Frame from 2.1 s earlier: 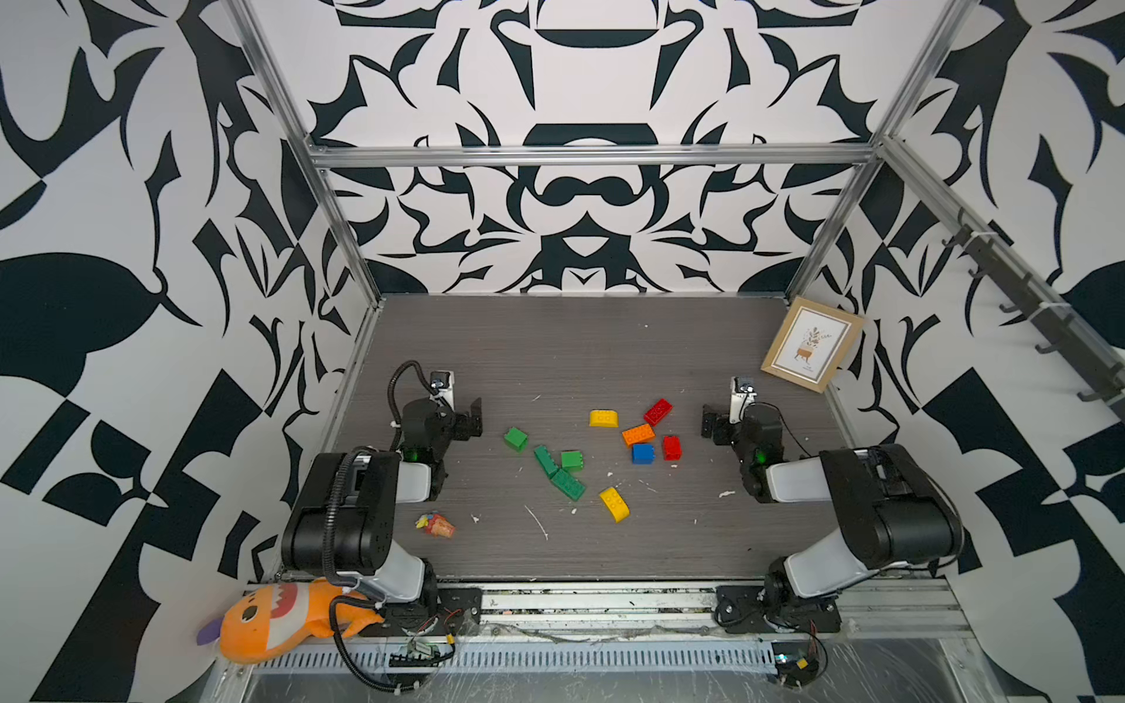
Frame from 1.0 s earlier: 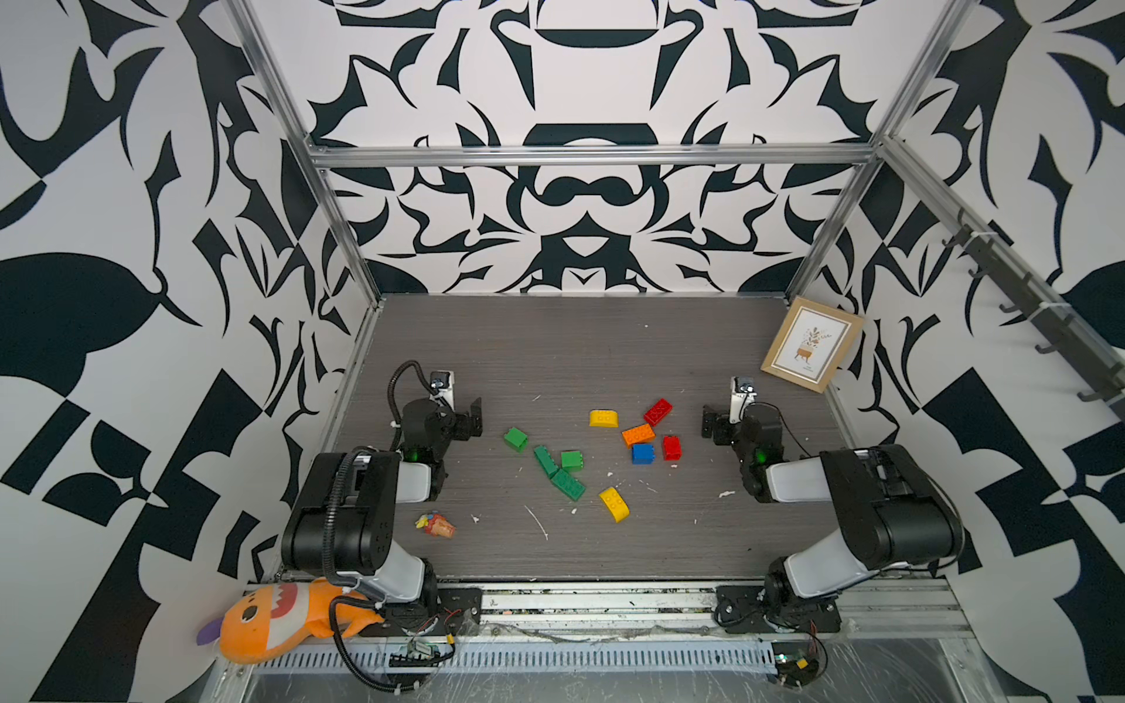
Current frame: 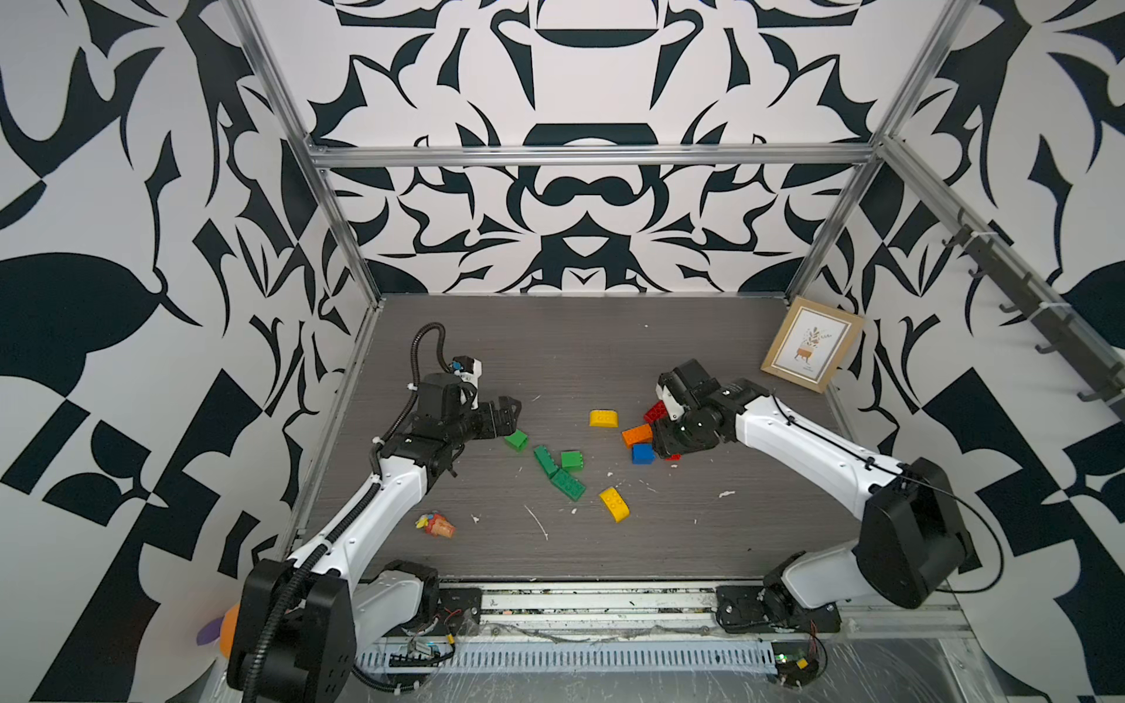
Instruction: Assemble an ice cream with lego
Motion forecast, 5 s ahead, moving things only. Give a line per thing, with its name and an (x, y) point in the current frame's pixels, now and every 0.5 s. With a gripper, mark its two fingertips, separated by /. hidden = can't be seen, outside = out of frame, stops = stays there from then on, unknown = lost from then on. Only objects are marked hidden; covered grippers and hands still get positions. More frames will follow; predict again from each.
small red square brick: (672, 446) (672, 446) (672, 446) (673, 449) hidden (672, 450) (638, 478) (635, 469) (636, 471) (644, 477) (645, 478)
robot's left gripper: (480, 408)/(519, 405) (481, 409)/(520, 407) (481, 410)/(519, 409) (479, 412)/(518, 411) (480, 414)/(519, 412) (486, 409)/(524, 408) (495, 424)/(530, 425) stops
robot's right gripper: (654, 447)/(680, 442) (657, 447)/(679, 442) (658, 441)/(675, 437) (660, 440)/(681, 436) (664, 451)/(676, 448) (664, 457)/(677, 453) (632, 483)/(643, 475) (627, 472)/(639, 465) (630, 474)/(641, 468) (635, 485)/(652, 475) (653, 406)/(681, 402)

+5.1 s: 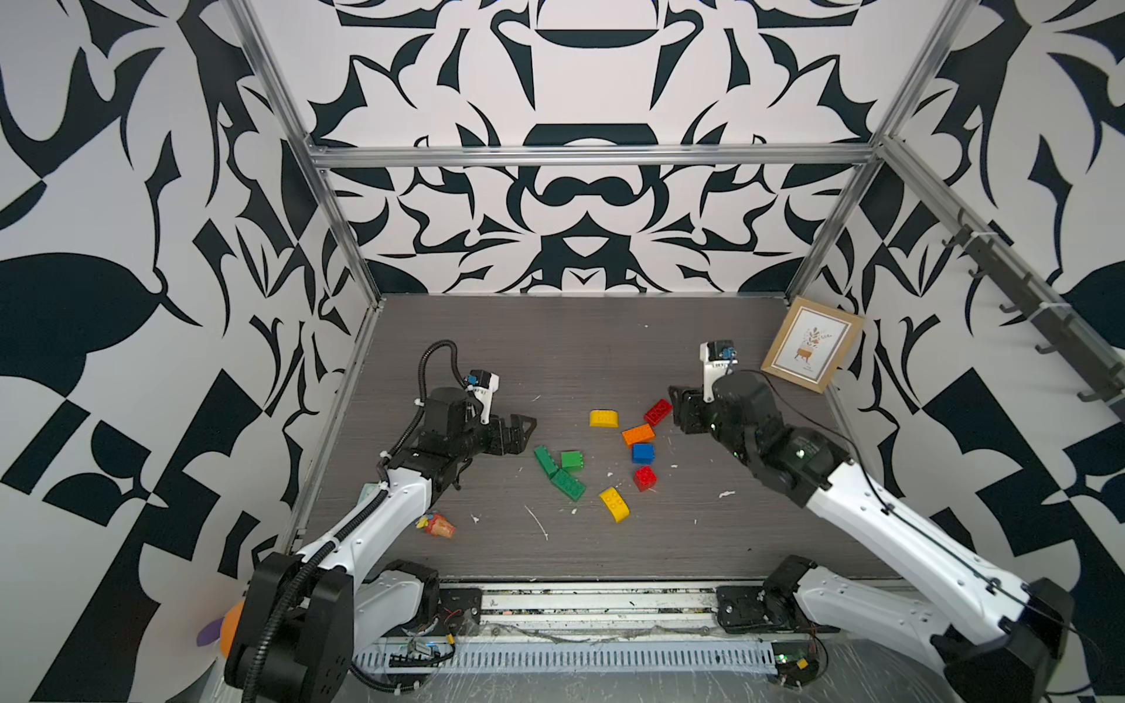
blue square brick: (642, 453) (642, 453) (642, 453) hidden (663, 445) (664, 444) (664, 440) (663, 435) stops
robot's right gripper: (665, 391)/(693, 390) (641, 449)/(668, 444) (634, 457)/(662, 450) (647, 459)/(677, 453) (662, 446)/(692, 444) (657, 449)/(680, 444) (655, 440)/(667, 437) (633, 422)/(644, 417) (648, 419)/(660, 415) (654, 432)/(666, 429) (655, 435)/(669, 432)

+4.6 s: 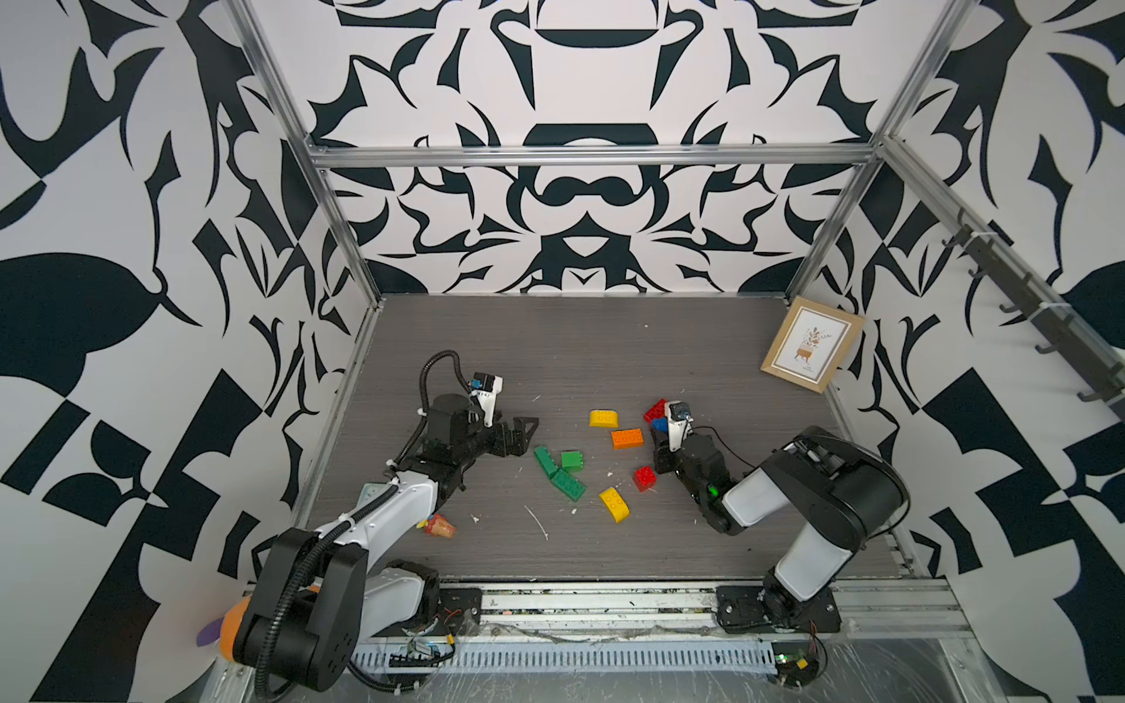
robot's right gripper: (653, 430)/(665, 427) (653, 435)/(671, 432) (659, 422)/(682, 419) (648, 413)/(675, 402) (648, 444)/(671, 433) (648, 436)/(661, 430) (667, 441)/(679, 438) (654, 426)/(666, 423) (651, 431)/(663, 428) (655, 439)/(671, 436) (660, 430)/(684, 427)

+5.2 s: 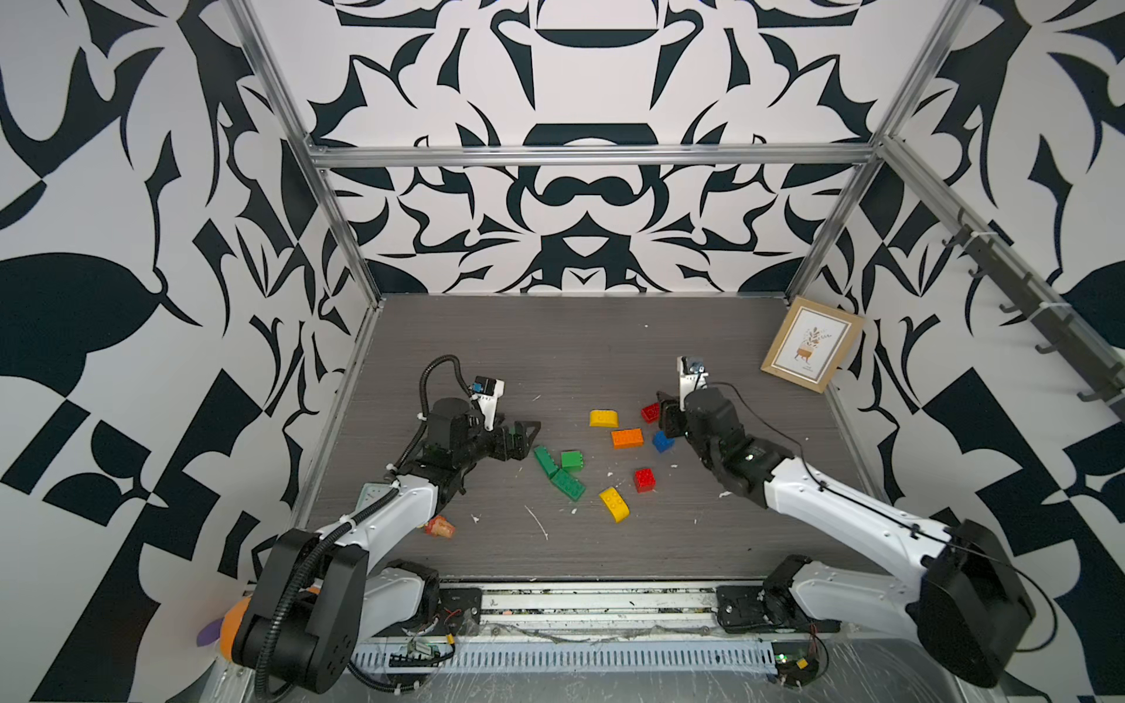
robot's right gripper: (661, 390)/(690, 387) (655, 429)/(678, 419) (651, 444)/(670, 434) (654, 441)/(665, 435) (651, 446)/(665, 443) (640, 465)/(654, 463) stops

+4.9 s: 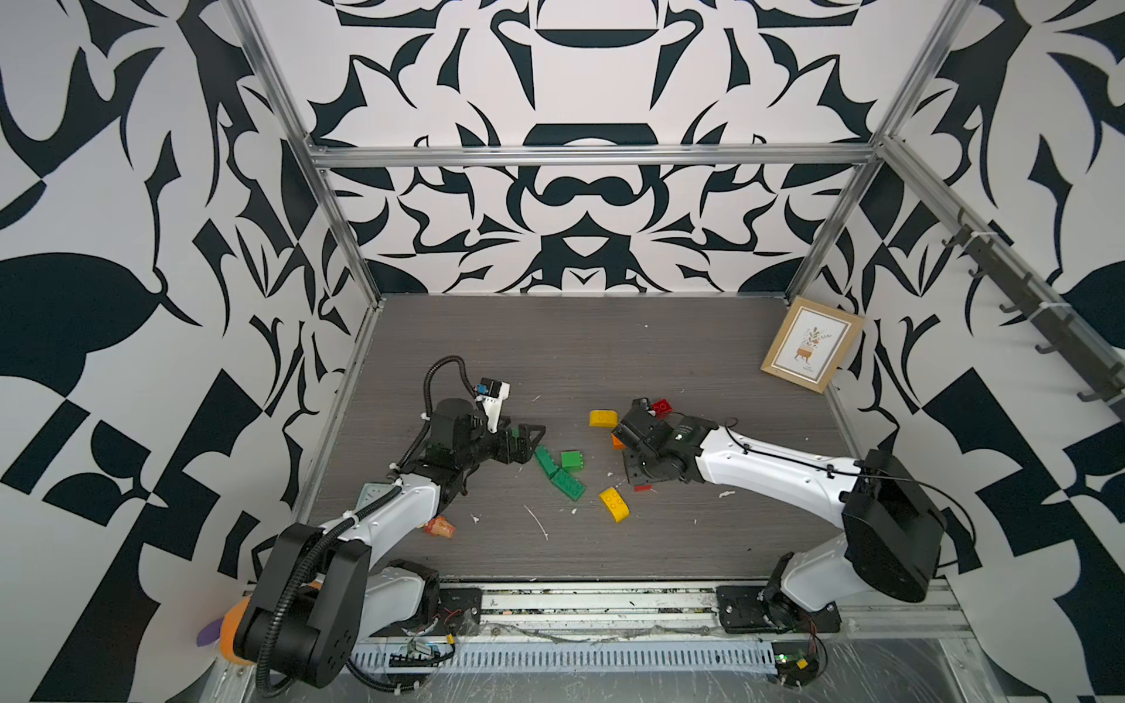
robot's right gripper: (636, 472)/(650, 470) (636, 464)/(650, 462) (646, 463)/(662, 460) (649, 469)/(670, 465) (649, 465)/(663, 462) (641, 460)/(666, 455) (650, 409)/(673, 408) (641, 420)/(666, 423) (625, 396)/(651, 399) (634, 407)/(656, 404) (639, 410)/(651, 408)

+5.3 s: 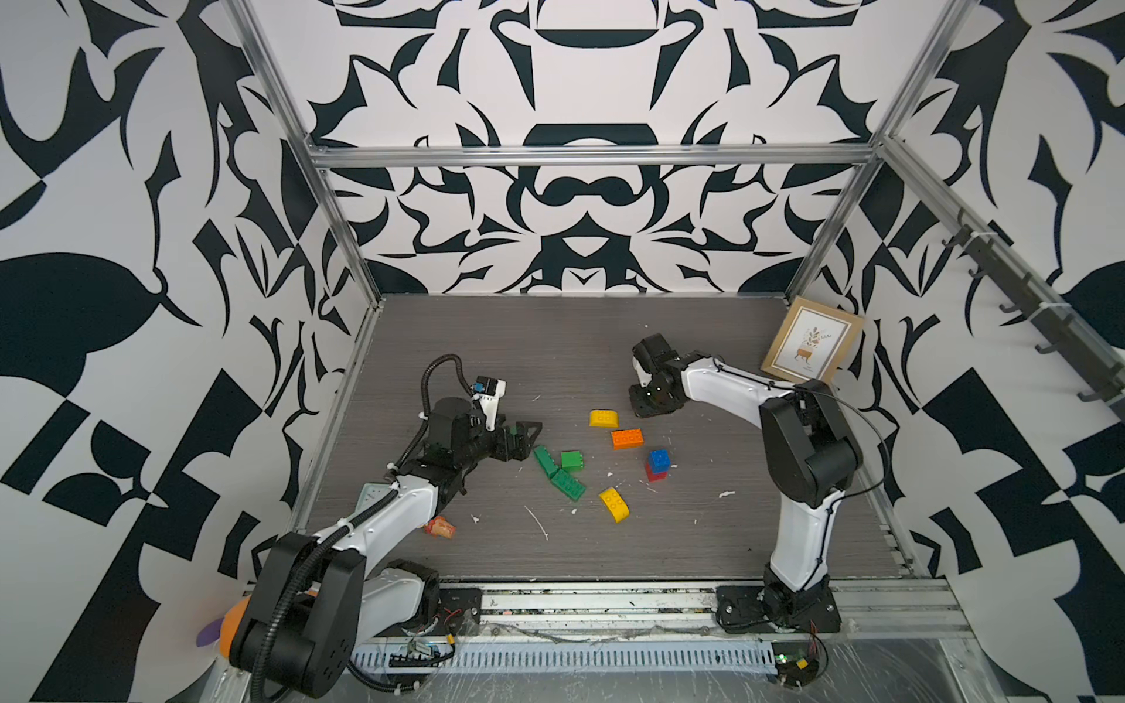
long red brick: hidden hidden (613, 378) (601, 384) (584, 392) (572, 400) (564, 405) hidden hidden hidden hidden
robot's left gripper: (507, 416)/(540, 424) (559, 350)/(577, 374) (610, 360)/(612, 386) (624, 368)/(624, 377) (591, 340)/(602, 343) (560, 395)/(572, 395) (539, 394)/(569, 393) (485, 378)/(526, 369) (479, 406)/(520, 396) stops
robot's right gripper: (637, 409)/(648, 407) (617, 374)/(623, 367) (620, 396)/(622, 387) (623, 402)/(625, 391) (647, 377)/(667, 365) (627, 393)/(649, 386) (593, 412)/(616, 404) (558, 417)/(579, 409) (543, 412)/(564, 403) (549, 414)/(561, 407) (560, 412)/(570, 405)

